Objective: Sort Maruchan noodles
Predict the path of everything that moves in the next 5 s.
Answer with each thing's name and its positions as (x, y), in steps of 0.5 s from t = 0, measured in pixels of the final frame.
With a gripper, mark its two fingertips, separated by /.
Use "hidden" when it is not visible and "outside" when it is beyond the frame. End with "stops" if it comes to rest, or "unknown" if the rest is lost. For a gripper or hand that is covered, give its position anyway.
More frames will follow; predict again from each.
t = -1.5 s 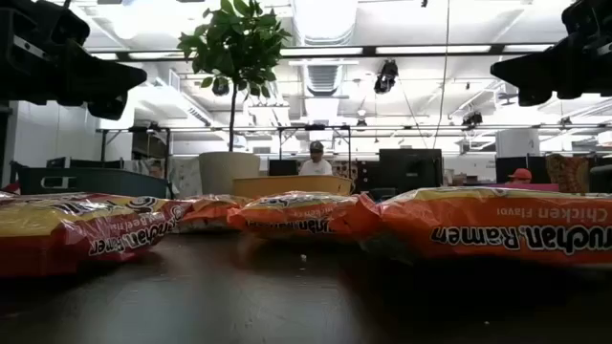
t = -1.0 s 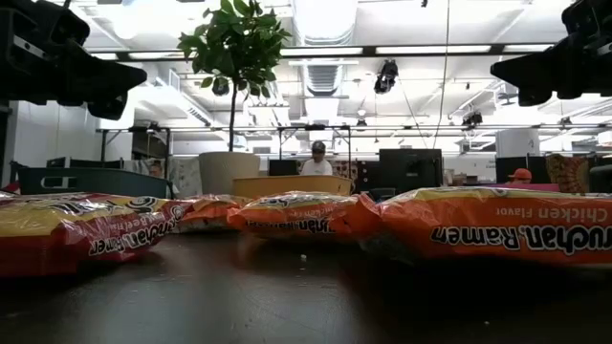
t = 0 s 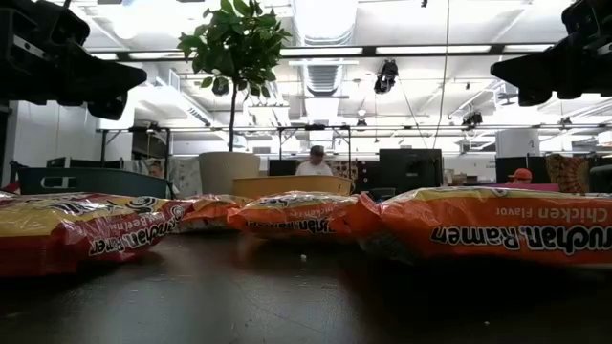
left gripper: (146, 75)/(142, 72) (146, 75)/(142, 72) (146, 75)/(142, 72) (146, 75)/(142, 72) (146, 75)/(142, 72) (146, 75)/(142, 72) (146, 75)/(142, 72) (146, 75)/(142, 72) (145, 66)/(141, 63) (141, 20)/(135, 18) (161, 3)/(156, 0)
right gripper: (491, 71)/(493, 66) (491, 71)/(493, 66) (491, 71)/(493, 66) (491, 71)/(493, 66) (491, 71)/(493, 66) (491, 71)/(493, 66) (490, 71)/(493, 66) (490, 71)/(493, 66) (488, 65)/(491, 60) (482, 34)/(485, 29) (458, 25)/(462, 20)

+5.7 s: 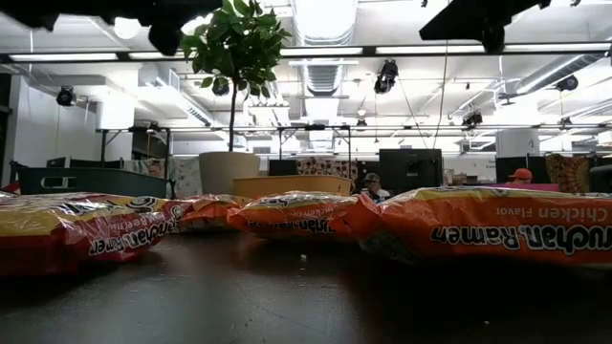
left gripper: (223, 5)/(218, 2) (264, 40)/(260, 36) (315, 118)/(313, 114) (338, 170)/(338, 165) (339, 187)/(339, 182) (337, 189)/(338, 183) (337, 188)/(337, 183) (342, 183)/(342, 179) (330, 204)/(332, 198) stops
right gripper: (420, 36)/(422, 32) (409, 61)/(410, 55) (403, 76)/(404, 72) (411, 138)/(408, 134) (421, 191)/(405, 187) (413, 200)/(393, 194) (401, 201)/(381, 194) (393, 198)/(378, 186) (393, 198)/(378, 186) (379, 206)/(362, 188) (372, 203)/(357, 185)

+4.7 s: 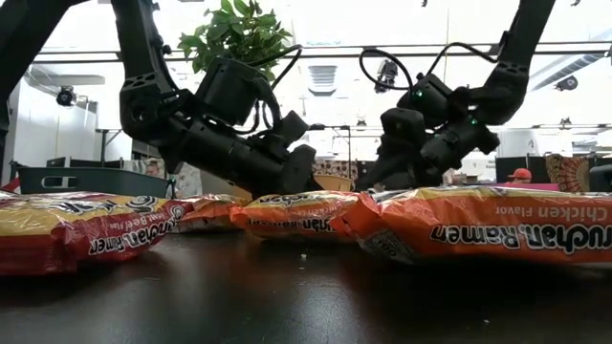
blue and yellow ramen packet: (381, 206) (380, 196) (377, 178) (377, 147) (433, 131) (478, 148) (476, 176) (473, 179) (470, 182) stops
left gripper: (330, 204)/(332, 198) (330, 204)/(332, 198) (330, 190)/(331, 184) (332, 161)/(330, 155) (298, 74)/(295, 70) (275, 58)/(272, 55) (275, 61)/(272, 58) (275, 61)/(271, 58) (274, 61)/(270, 58) (274, 60)/(270, 57) (237, 117)/(236, 112)
right gripper: (374, 209)/(356, 188) (370, 199)/(358, 183) (370, 174)/(361, 165) (374, 134)/(367, 132) (424, 129)/(419, 125) (471, 146)/(466, 144) (471, 173)/(465, 171) (463, 161)/(455, 159) (456, 148)/(445, 147) (448, 136)/(435, 135) (434, 115)/(422, 108)

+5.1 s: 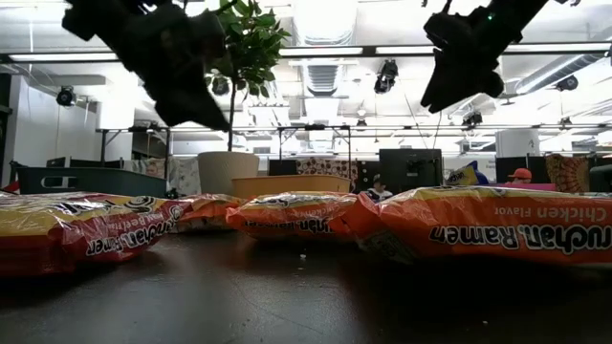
light orange and yellow ramen packet: (208, 213) (208, 213) (208, 213) (208, 213) (206, 212) (204, 210) (201, 209) (180, 173) (154, 129) (134, 98) (136, 118)
left gripper: (229, 131)/(228, 125) (224, 153)/(227, 148) (235, 163)/(238, 156) (233, 172)/(238, 164) (232, 178)/(237, 170) (235, 183)/(240, 176) (238, 188)/(242, 182) (210, 154)/(214, 148) (174, 109)/(177, 104) (144, 78)/(148, 74) (143, 103)/(147, 98)
right gripper: (431, 113)/(421, 105) (411, 89)/(404, 79) (416, 68)/(415, 57) (417, 56)/(418, 45) (415, 54)/(416, 43) stops

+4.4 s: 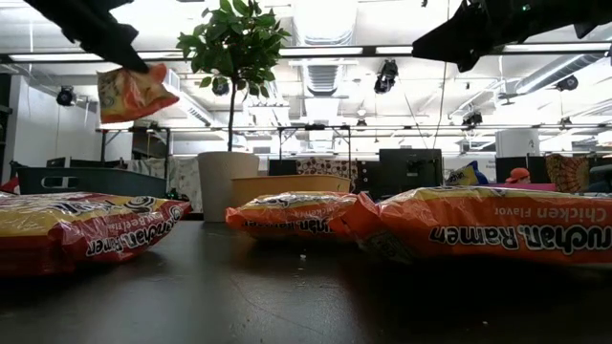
light orange and yellow ramen packet: (134, 94) (136, 114) (138, 134) (140, 154) (133, 155) (126, 157) (128, 177) stops
left gripper: (144, 74)/(148, 69) (143, 98)/(147, 93) (142, 122)/(146, 118) (142, 146)/(145, 142) (134, 152)/(138, 148) (127, 158)/(131, 154) (124, 168)/(128, 163) (129, 150)/(137, 147) (122, 130)/(126, 125) (116, 131)/(126, 129) (119, 149)/(137, 153)

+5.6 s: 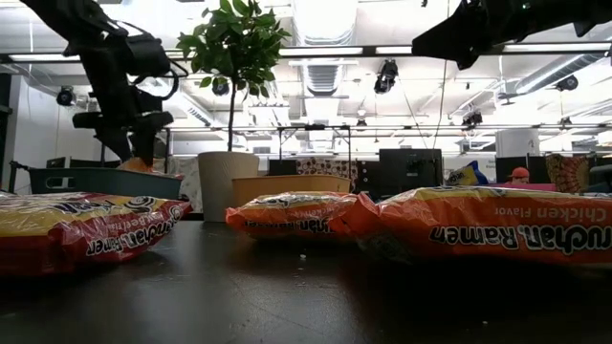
orange chicken ramen packet: (299, 216) (299, 216) (299, 216) (299, 216) (299, 216) (299, 216) (299, 216) (299, 216) (306, 213) (315, 208) (312, 209)
left gripper: (127, 164)/(150, 167) (137, 172)/(145, 173) (147, 150)/(154, 149) (157, 127)/(162, 124) (179, 103)/(181, 99) (210, 78)/(208, 72) (228, 110)/(229, 103) (243, 157)/(249, 149) (247, 182)/(263, 159) (248, 201)/(276, 160) (260, 211)/(296, 169)
right gripper: (412, 53)/(413, 41) (412, 53)/(413, 41) (412, 53)/(413, 40) (412, 53)/(412, 39) (415, 75)/(413, 64) (419, 111)/(414, 106) (400, 136)/(395, 131) (376, 159)/(371, 152) (374, 191)/(363, 183) (377, 226)/(359, 218) (375, 227)/(357, 219)

